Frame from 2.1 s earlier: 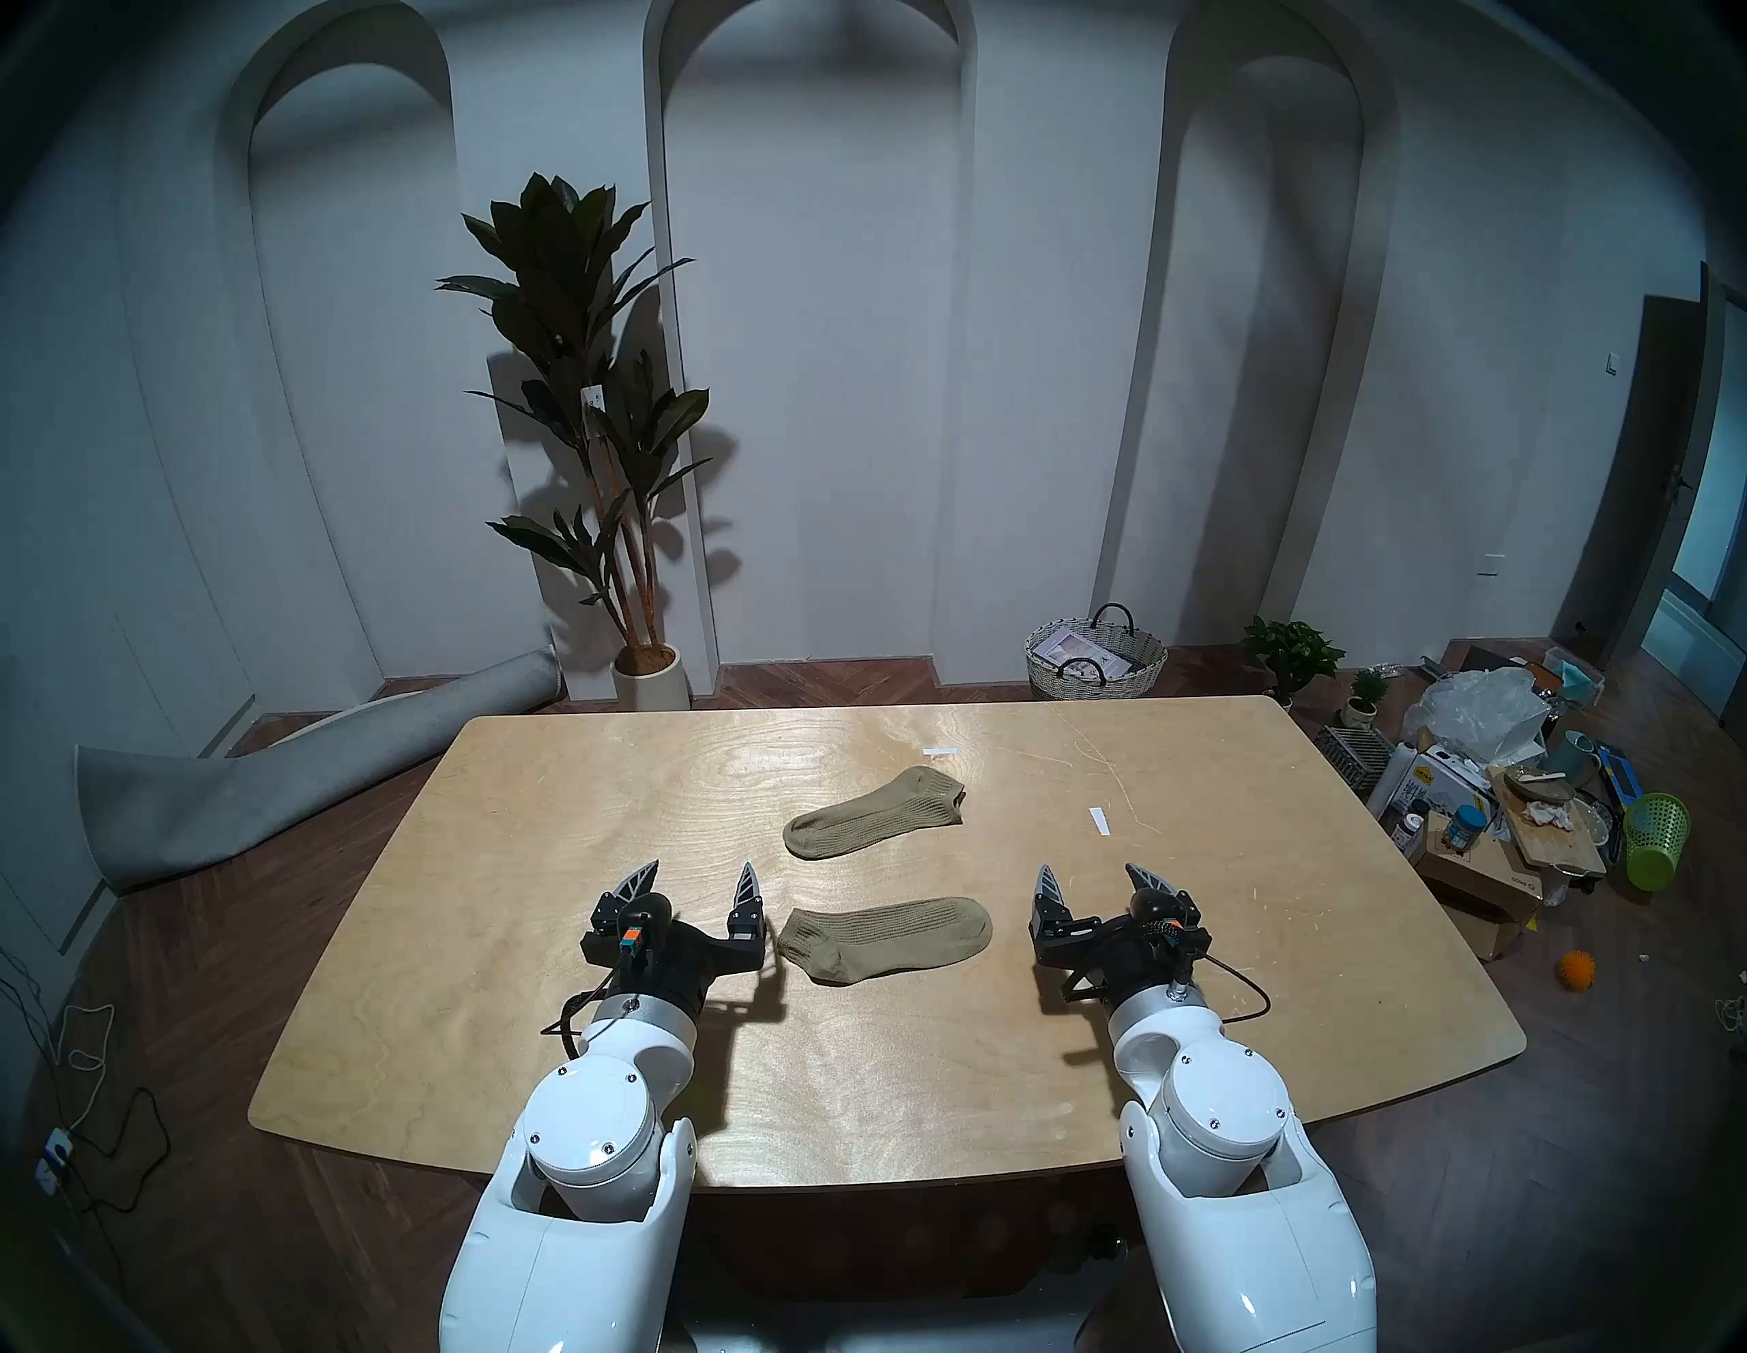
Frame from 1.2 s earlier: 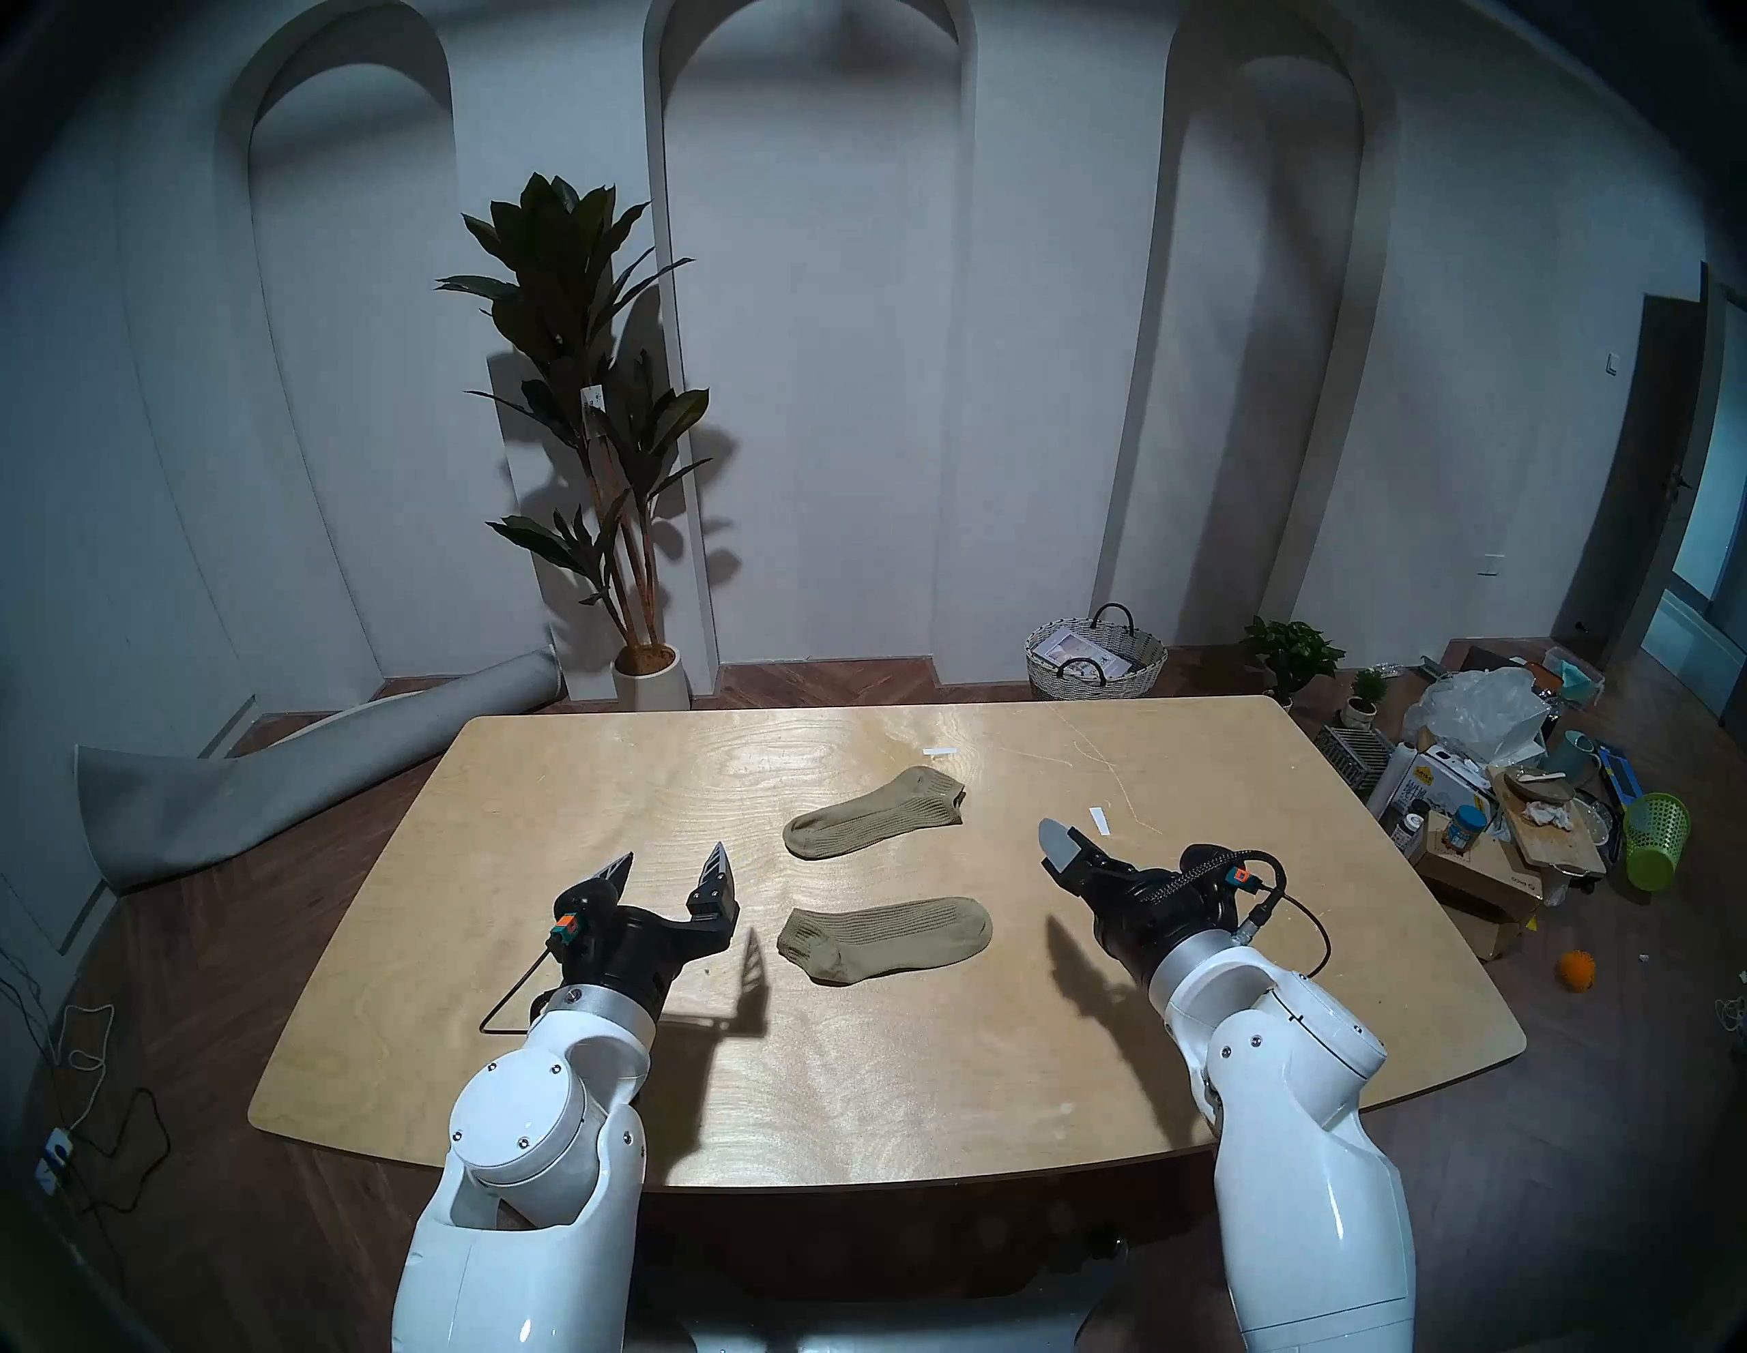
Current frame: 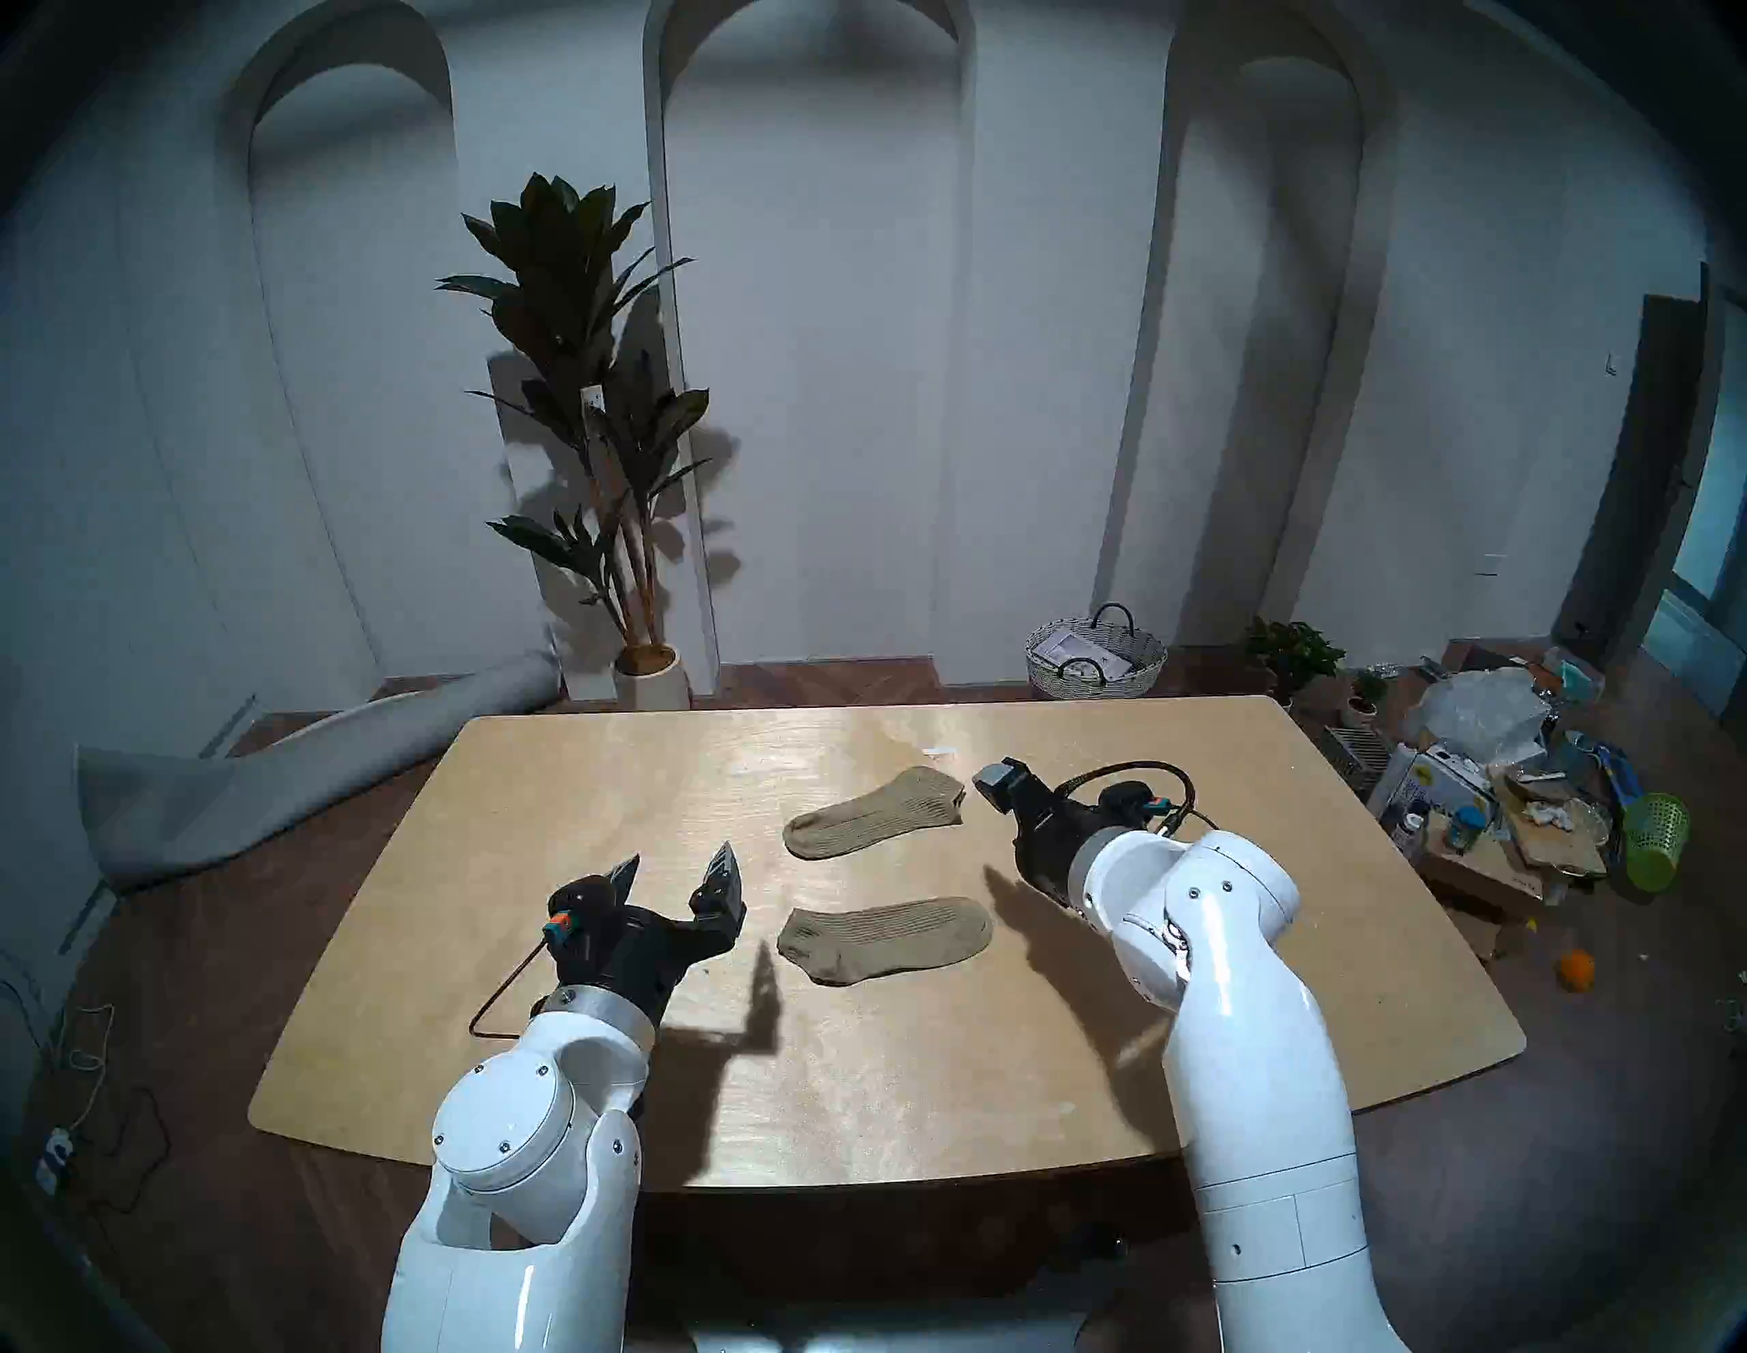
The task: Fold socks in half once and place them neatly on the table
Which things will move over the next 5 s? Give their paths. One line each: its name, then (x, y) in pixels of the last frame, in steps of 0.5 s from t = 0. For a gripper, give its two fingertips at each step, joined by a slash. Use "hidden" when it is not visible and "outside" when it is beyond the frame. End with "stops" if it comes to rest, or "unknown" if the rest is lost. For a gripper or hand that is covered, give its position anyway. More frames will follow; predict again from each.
robot's right gripper: (1012, 840)/(974, 781) (1026, 810)/(981, 758) (998, 837)/(969, 771) (993, 824)/(960, 761) (978, 816)/(947, 755) (970, 834)/(941, 773) (961, 827)/(934, 766) (950, 818)/(923, 760) (947, 826)/(922, 781) (937, 804)/(936, 802) (957, 751)/(955, 749)

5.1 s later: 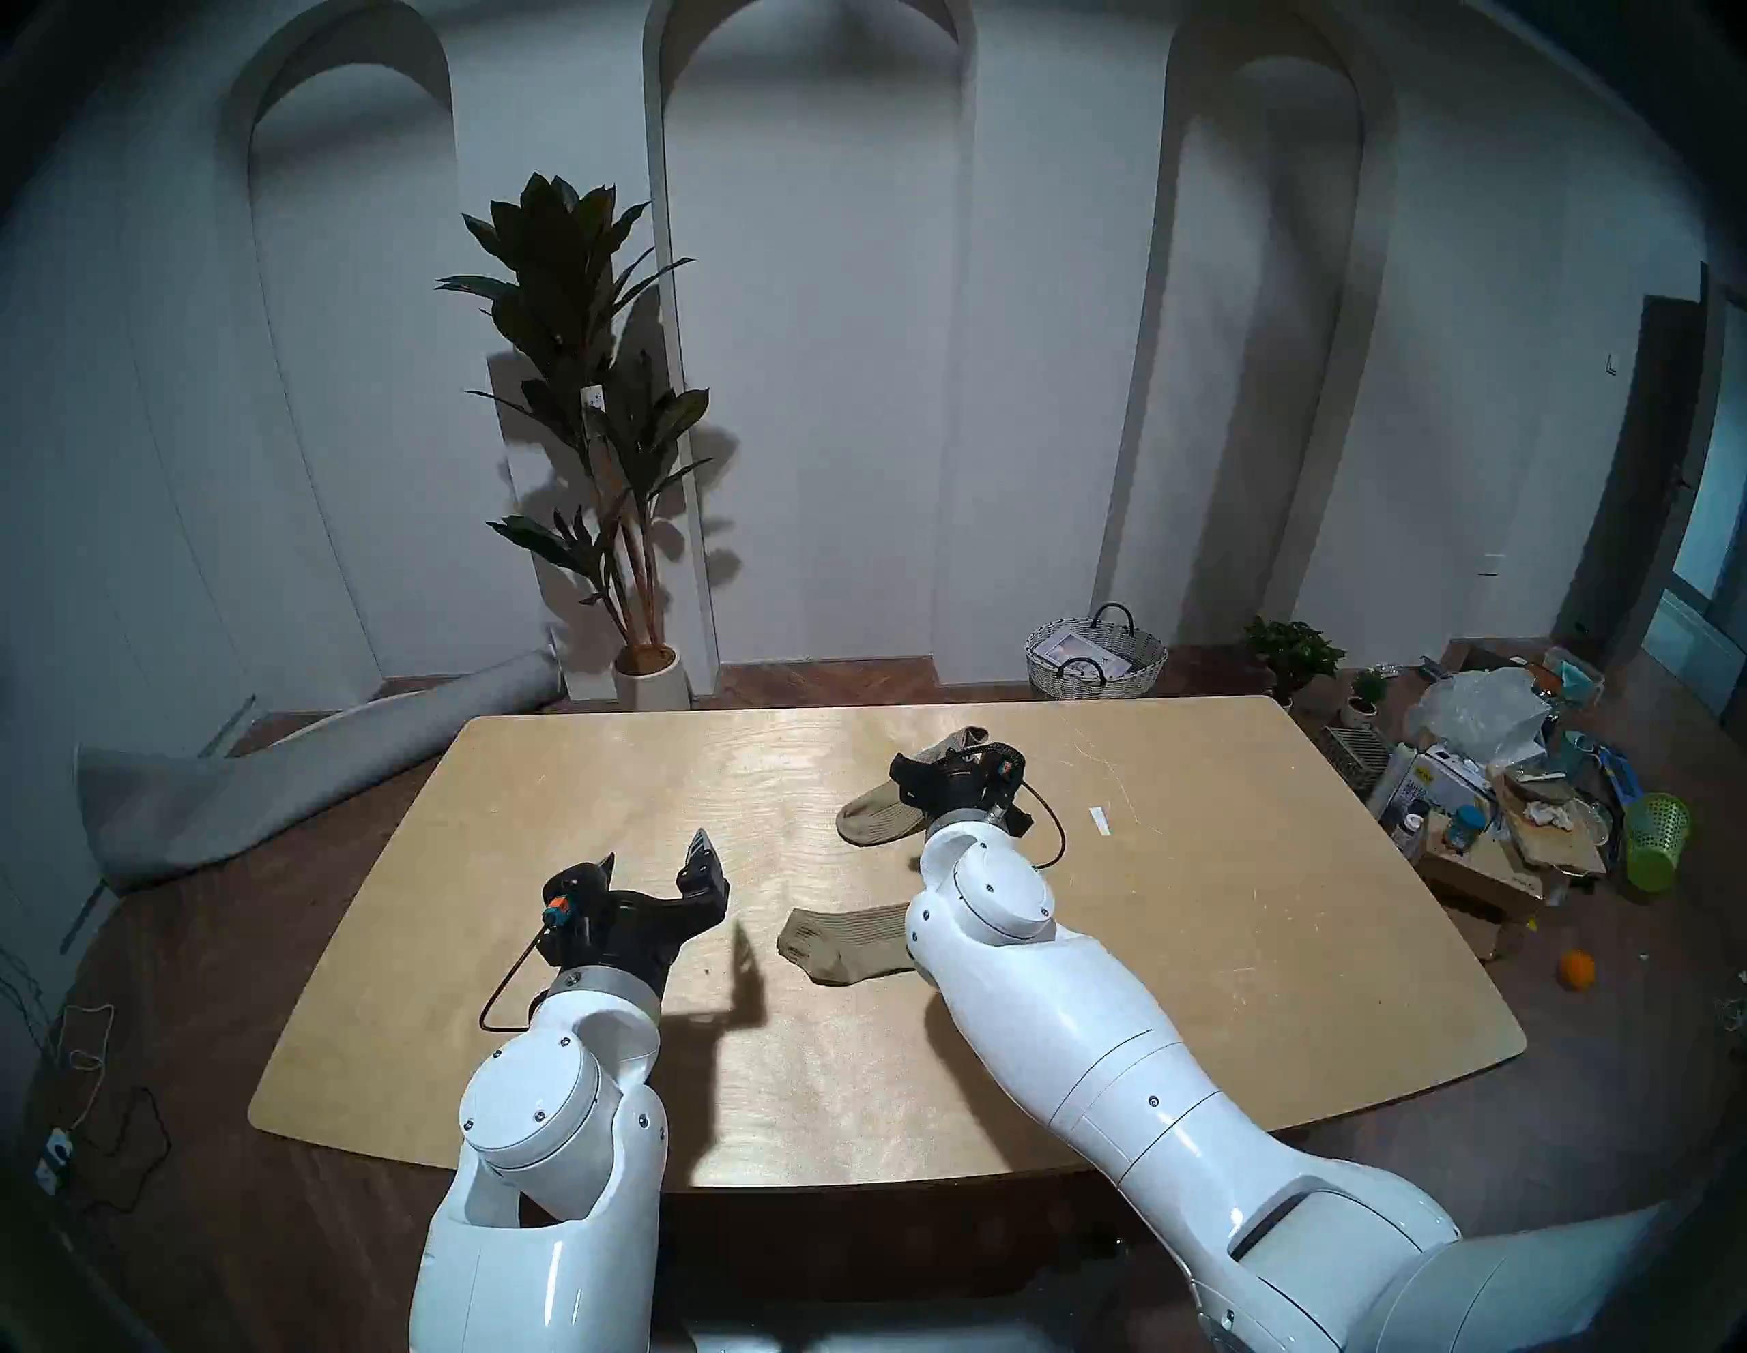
olive ankle sock: (909, 788) (895, 791) (877, 786) (872, 791) (878, 802) (870, 804) (864, 808) (869, 822) (875, 833) stops
robot's left gripper: (619, 857)/(699, 835) (580, 888)/(661, 857) (539, 910)/(622, 872) (527, 925)/(613, 885) (546, 938)/(634, 896) (538, 950)/(627, 903) (510, 929)/(597, 877) (481, 944)/(563, 890) (470, 956)/(552, 903) (467, 942)/(551, 890) (477, 921)/(565, 877)
robot's right gripper: (954, 743)/(952, 742) (929, 745)/(926, 745) (888, 747)/(886, 748) (892, 752)/(890, 754) (911, 773)/(909, 775) (888, 776)/(886, 777) (870, 752)/(869, 754) (873, 790)/(872, 792) (895, 772)/(858, 835) (873, 776)/(822, 835) (890, 714)/(820, 749)

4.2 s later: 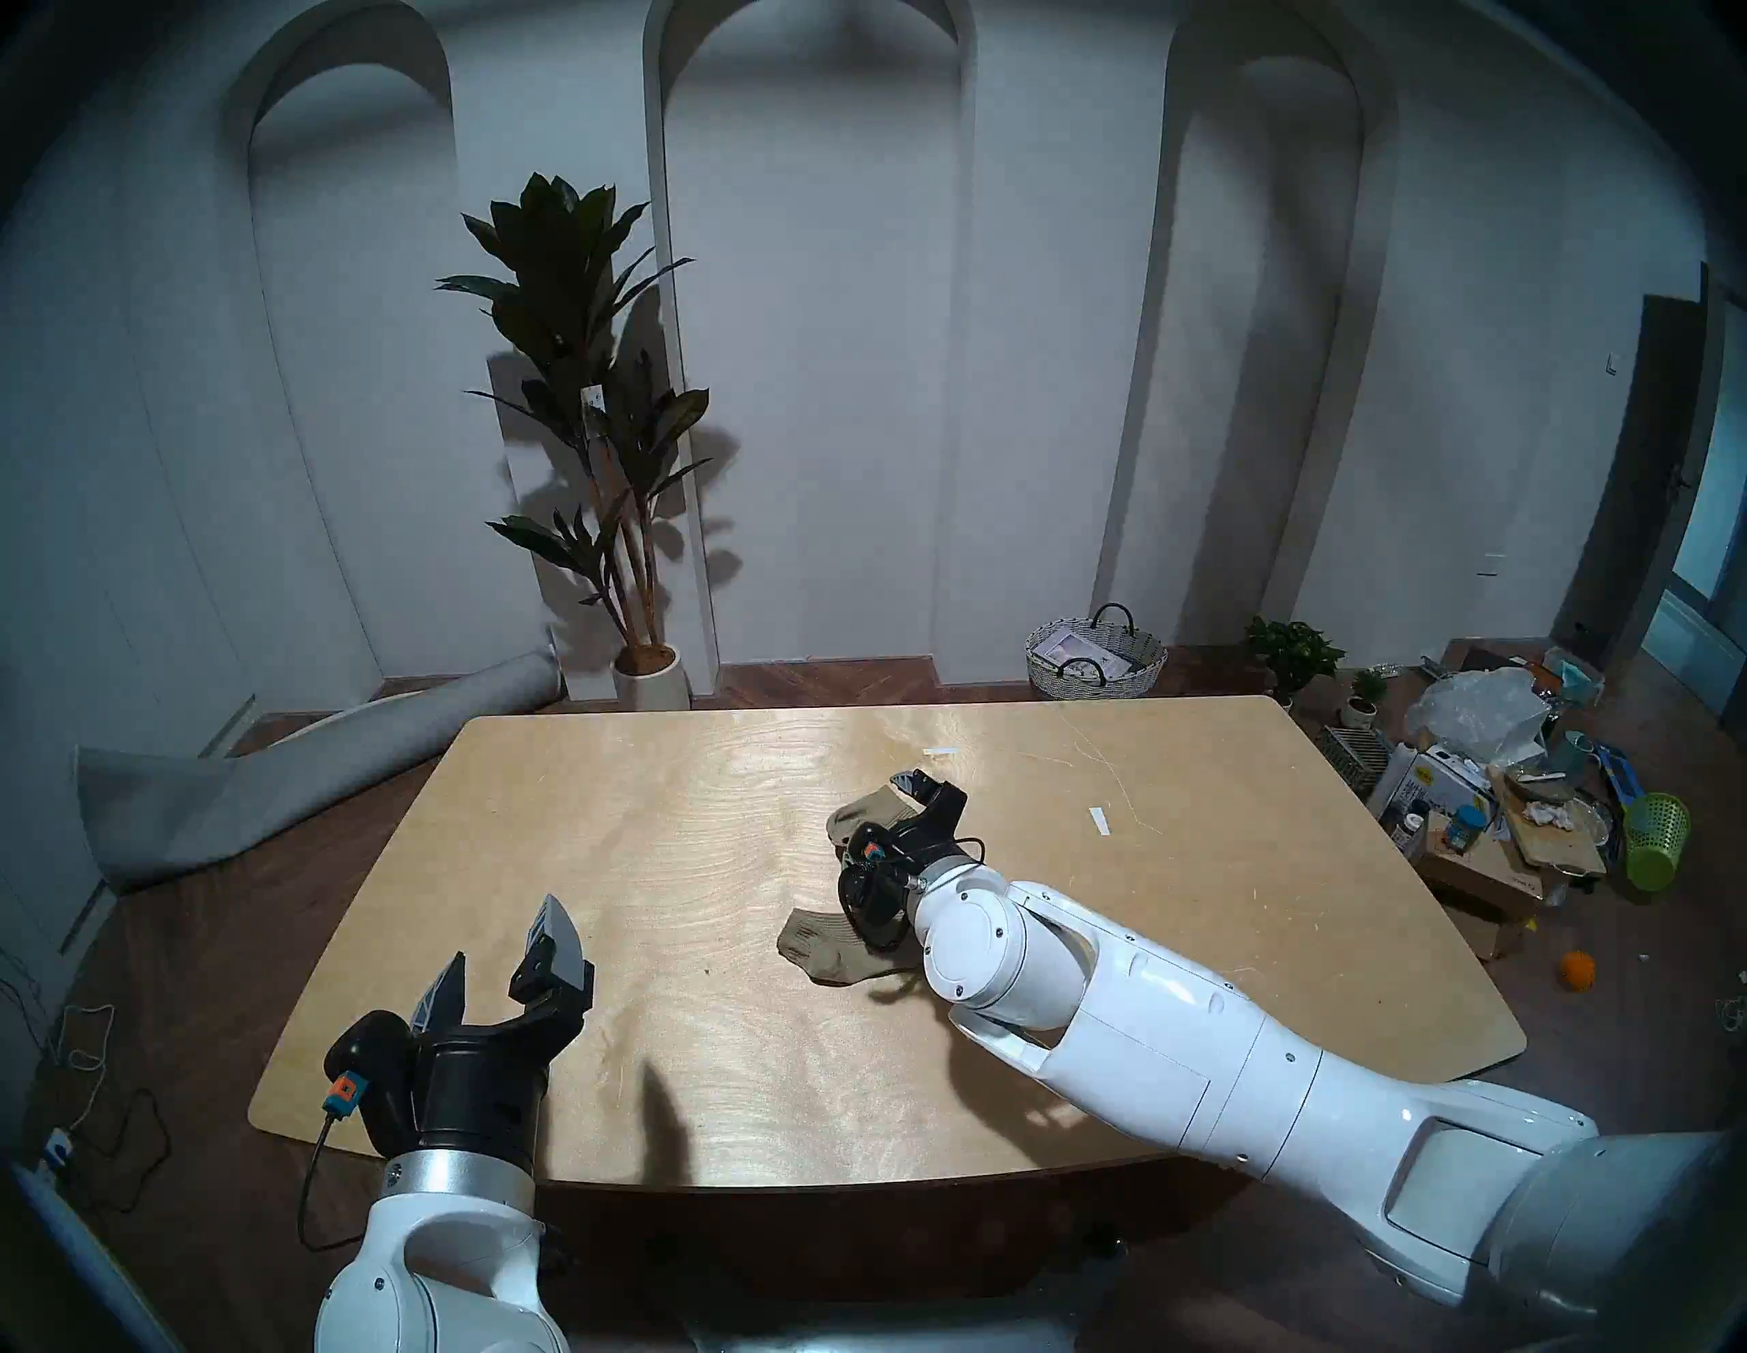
robot's left gripper: (469, 955)/(551, 902) (468, 933)/(553, 883) (479, 914)/(571, 876) (531, 893)/(632, 876) (642, 911)/(735, 900) (678, 909)/(756, 874) (707, 937)/(756, 876) (748, 961)/(788, 897) (761, 961)/(805, 898) (779, 949)/(828, 890) (786, 948)/(837, 891)
robot's right gripper: (889, 781)/(848, 842) (870, 752)/(810, 804) (938, 712)/(866, 734) (1120, 718)/(1046, 718) (1265, 770)/(1196, 746) (1308, 781)/(1259, 737) (1289, 770)/(1249, 725) (1279, 731)/(1239, 689) (1304, 709)/(1264, 667) (1318, 702)/(1278, 661) (1322, 700)/(1281, 658)

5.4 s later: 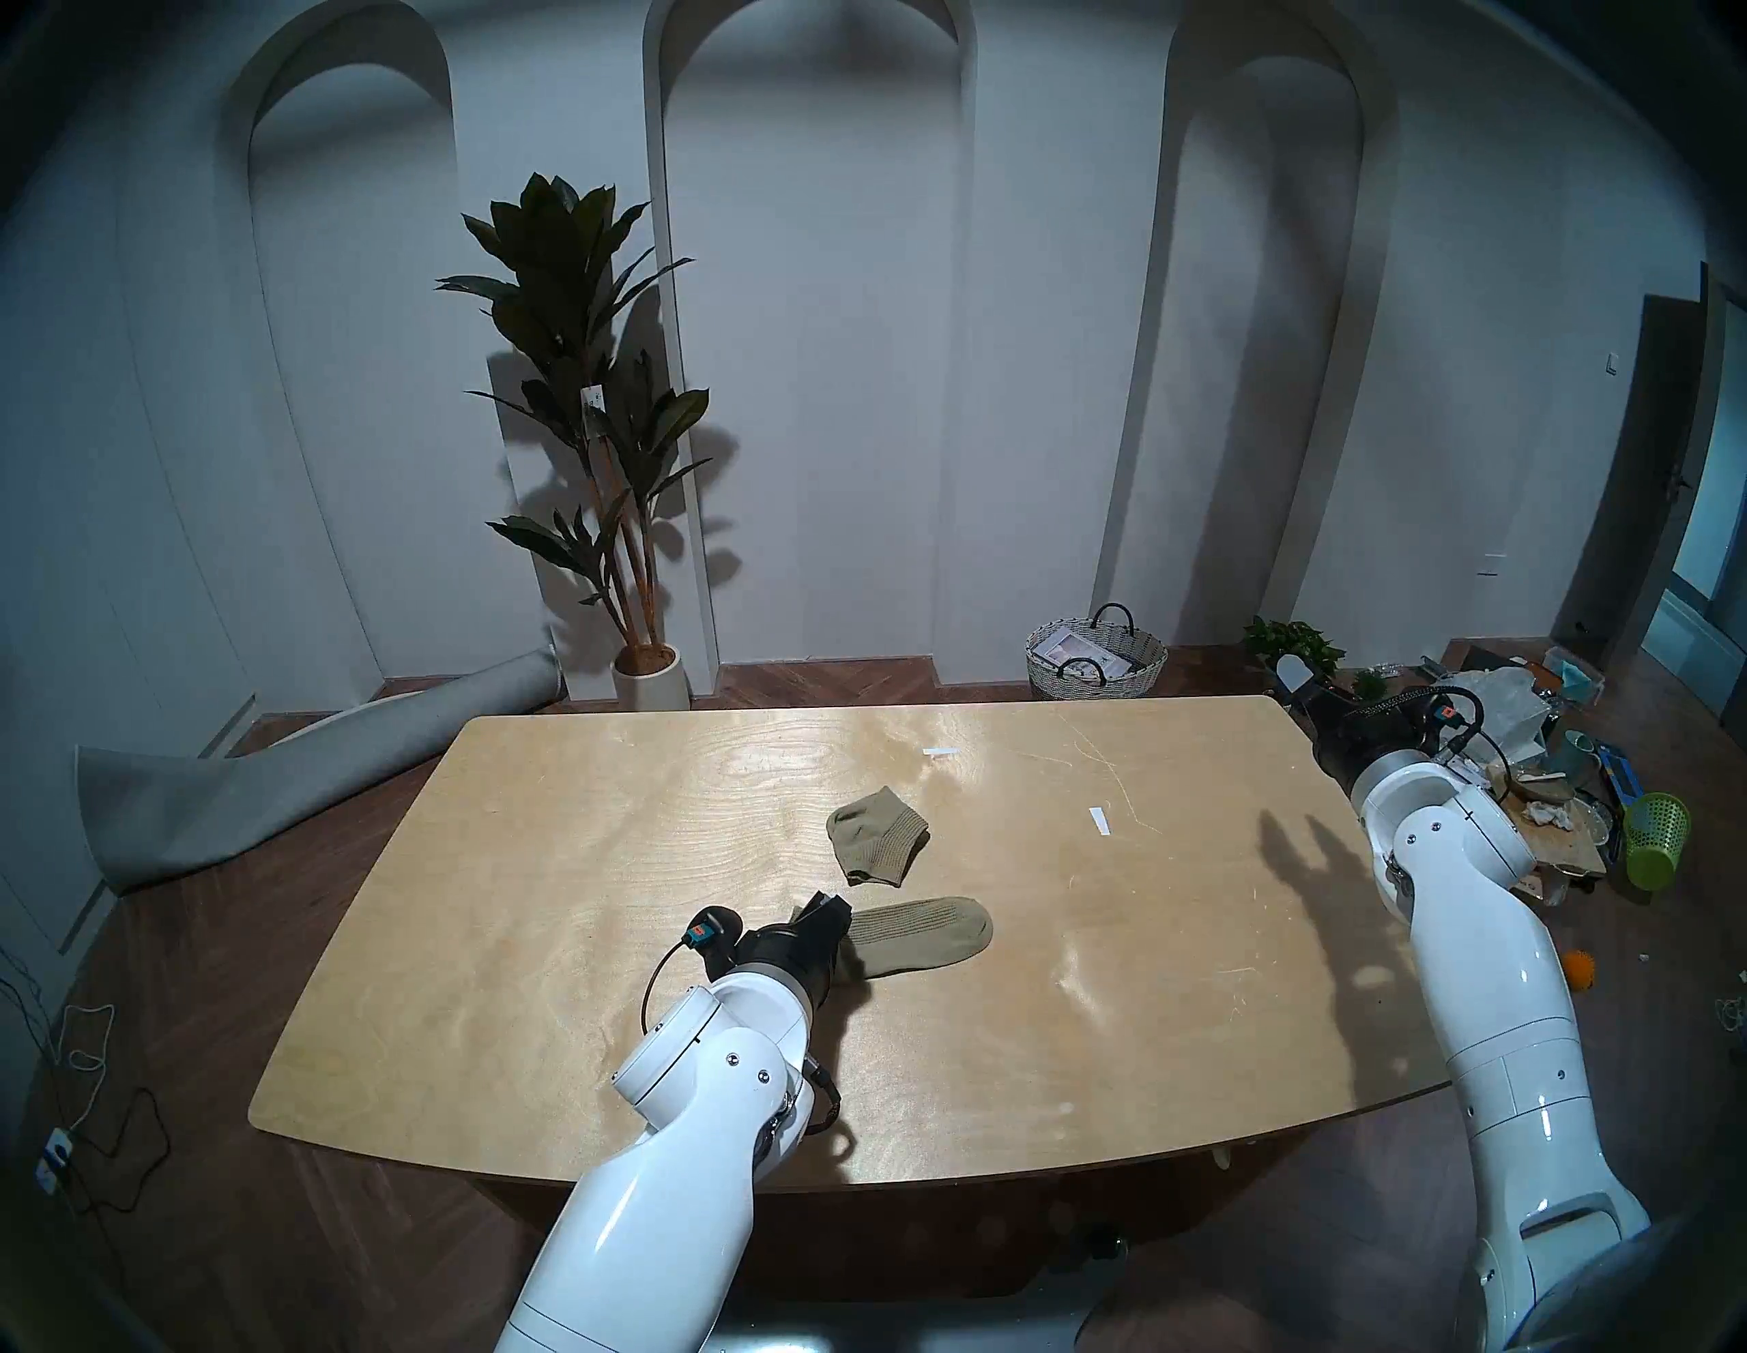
olive ankle sock: (882, 938) (884, 938) (861, 935) (837, 931) (813, 927) (813, 921) (818, 915) (825, 907) (838, 910) (845, 918) (848, 922)
robot's left gripper: (791, 948)/(837, 899) (793, 956)/(823, 924) (787, 953)/(800, 940) (746, 927)/(748, 925) (736, 907)/(739, 906) (739, 886)/(742, 886) (760, 889)/(763, 889) (800, 867)/(802, 868) (835, 877)/(838, 878) (862, 894)/(865, 895) (877, 904)/(880, 905)
robot's right gripper: (1326, 699)/(1284, 657) (1325, 700)/(1284, 658) (1320, 704)/(1280, 661) (1320, 707)/(1278, 665) (1315, 711)/(1274, 668) (1304, 719)/(1263, 677) (1292, 722)/(1250, 681) (1286, 722)/(1246, 680) (1289, 723)/(1250, 681) (1299, 726)/(1260, 683) (1311, 726)/(1272, 683)

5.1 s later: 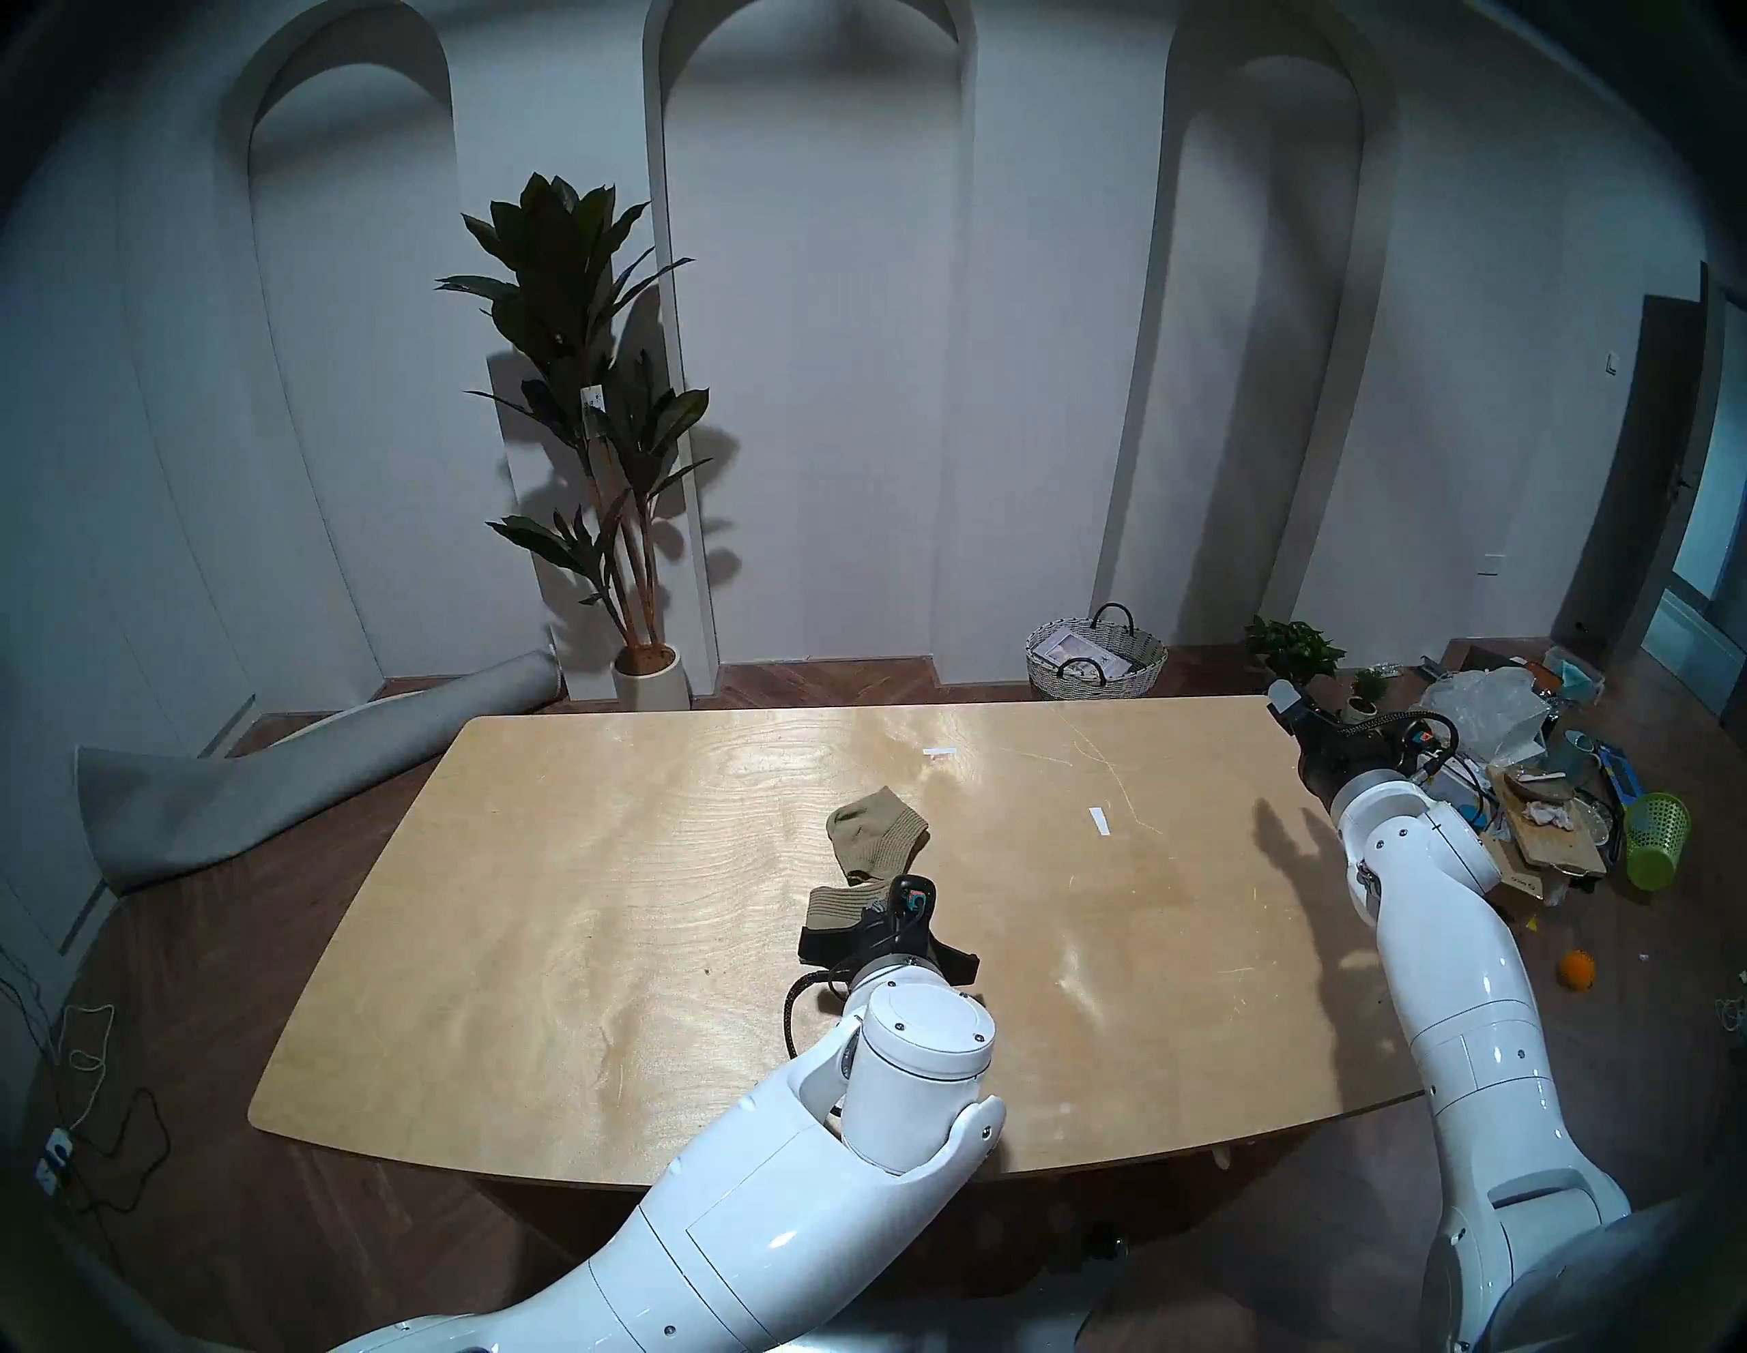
robot's left gripper: (881, 907)/(883, 907) (886, 917)/(888, 918) (841, 899)/(921, 905) (830, 847)/(916, 849) (644, 743)/(735, 739) (540, 750)/(629, 756) (532, 731)/(618, 747) (533, 729)/(613, 746) (533, 715)/(611, 729) stops
robot's right gripper: (1315, 726)/(1276, 683) (1323, 723)/(1285, 680) (1311, 720)/(1271, 678) (1304, 715)/(1262, 675) (1240, 703)/(1192, 670) (1203, 695)/(1140, 674) (1192, 712)/(1123, 695) (1167, 718)/(1098, 705) (1140, 723)/(1077, 712) stops

